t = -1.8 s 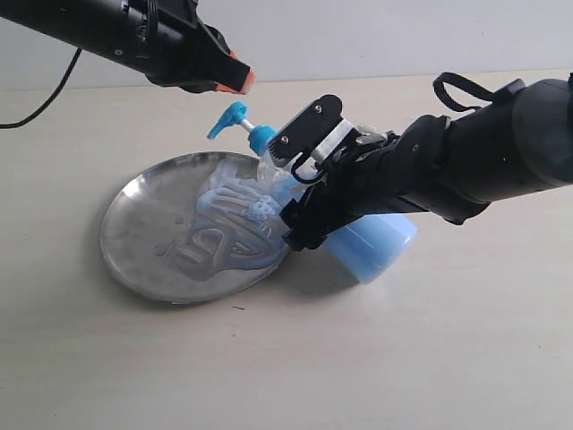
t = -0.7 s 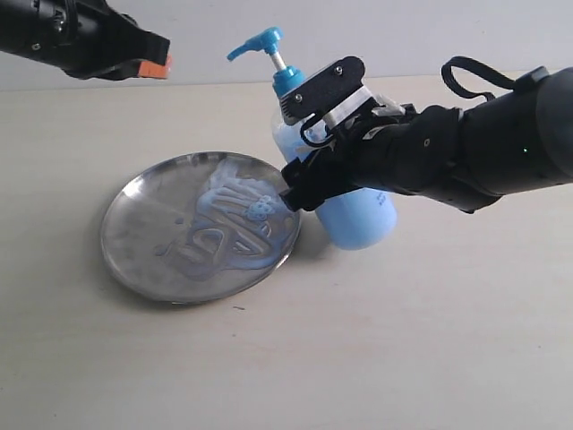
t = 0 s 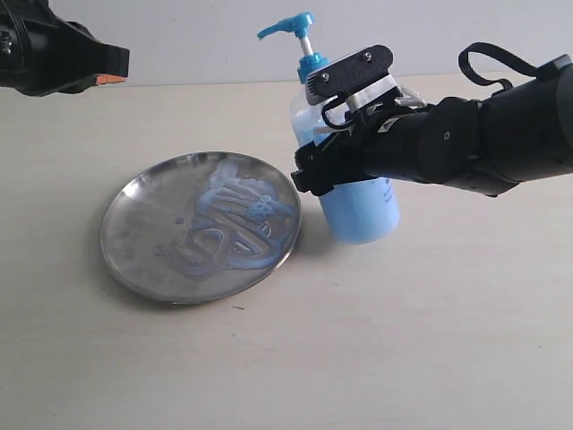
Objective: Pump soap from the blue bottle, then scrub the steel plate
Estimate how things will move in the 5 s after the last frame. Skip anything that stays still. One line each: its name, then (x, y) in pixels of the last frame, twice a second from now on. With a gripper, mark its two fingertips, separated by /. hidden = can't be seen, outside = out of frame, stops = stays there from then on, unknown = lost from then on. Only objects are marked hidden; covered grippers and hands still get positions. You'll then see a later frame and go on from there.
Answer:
blue soap pump bottle: (340, 142) (348, 132) (355, 122) (361, 117) (367, 115) (371, 114) (370, 114) (369, 115) (378, 112) (384, 110) (387, 110)
robot's left gripper: (123, 70)/(123, 70) (120, 85)/(120, 85) (126, 96)/(127, 97) (102, 110)/(103, 110) (82, 101)/(82, 101) (83, 104)/(84, 104) (83, 103)/(84, 104) (90, 116)/(91, 116) stops
robot's right gripper: (299, 157)/(359, 125) (331, 113)/(397, 91) (322, 115)/(386, 97) (347, 105)/(410, 92) (339, 111)/(400, 98) (328, 127)/(386, 111) (325, 126)/(381, 103) (333, 118)/(391, 99) (338, 112)/(397, 98) (351, 105)/(411, 97) (353, 101)/(413, 96)

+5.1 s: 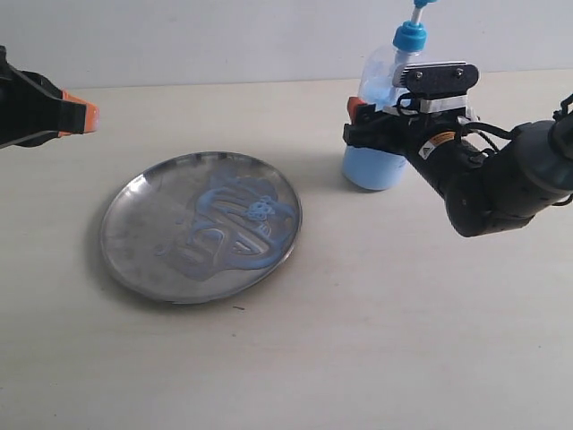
blue soap pump bottle: (388, 109) (381, 112) (375, 114) stops
robot's left gripper: (92, 119)/(93, 119) (92, 119)/(93, 119) (92, 119)/(93, 119) (92, 119)/(93, 119) (92, 119)/(93, 119) (92, 119)/(93, 119) (92, 119)/(93, 119) (93, 118)/(94, 118) (95, 117)/(96, 118) (103, 114)/(104, 114) (107, 113)/(107, 113)
robot's right gripper: (351, 102)/(411, 96) (339, 113)/(397, 95) (336, 112)/(394, 96) (329, 105)/(395, 92) (330, 102)/(398, 89) (338, 102)/(409, 89) (353, 104)/(427, 92) (392, 132)/(474, 124) (429, 146)/(520, 137) (436, 90)/(531, 84) (436, 90)/(531, 83)

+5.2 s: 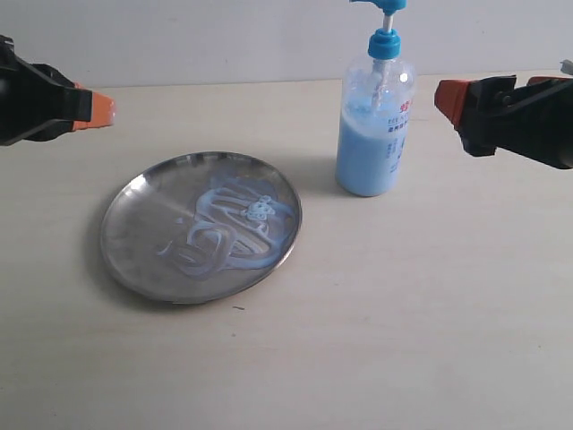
robot's left gripper: (109, 114)/(110, 114) (168, 126)/(169, 126) (206, 93)/(207, 93) (226, 105)/(226, 105) (257, 139)/(258, 139) (259, 145)/(259, 145) (270, 160)/(271, 160) (270, 193)/(271, 194) (268, 205)/(269, 205) (270, 212)/(270, 213) (241, 199)/(241, 199)
robot's right gripper: (442, 89)/(525, 83) (470, 87)/(500, 85) (485, 87)/(485, 87) (501, 78)/(502, 78) (517, 83)/(518, 83) outside stops

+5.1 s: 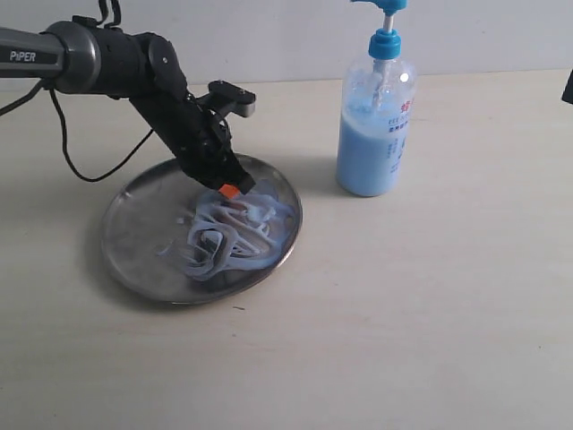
robot's left gripper: (234, 199)/(235, 199) (235, 236)/(235, 236) (263, 223)/(264, 223) (270, 198)/(271, 199) (217, 200)/(218, 200) (253, 236)/(254, 237) (275, 226)/(275, 227) (260, 206)/(260, 206) (203, 212)/(204, 212) (262, 249)/(263, 249) (263, 222)/(264, 223)

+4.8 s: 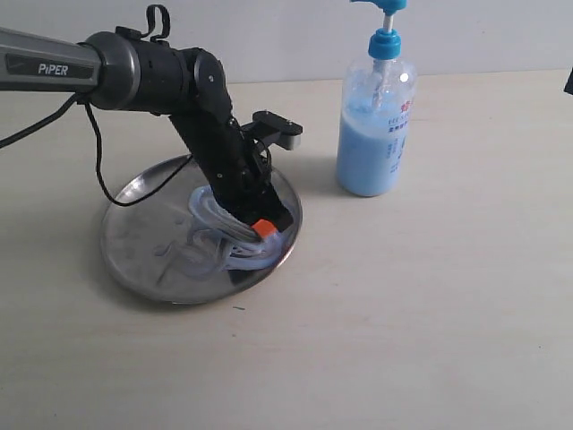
robot's left gripper: (270, 237)/(270, 237) (245, 211)/(245, 211) (183, 217)/(183, 217) (213, 256)/(213, 256) (251, 248)/(252, 249) (205, 261)/(205, 262) (170, 290)/(171, 291) (209, 297)/(209, 297) (227, 279)/(228, 279) (201, 268)/(202, 268) (245, 241)/(246, 241)

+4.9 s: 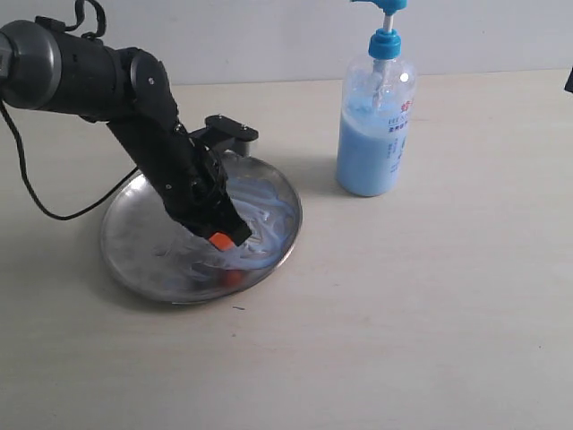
robot's left gripper: (234, 248)/(234, 248) (262, 241)/(262, 241) (250, 260)/(250, 261) (246, 251)/(246, 251) (272, 253)/(273, 253) (214, 259)/(215, 259) (207, 212)/(208, 213) (211, 203)/(212, 204) (198, 186)/(198, 187) (182, 137)/(182, 137) (152, 83)/(152, 83)

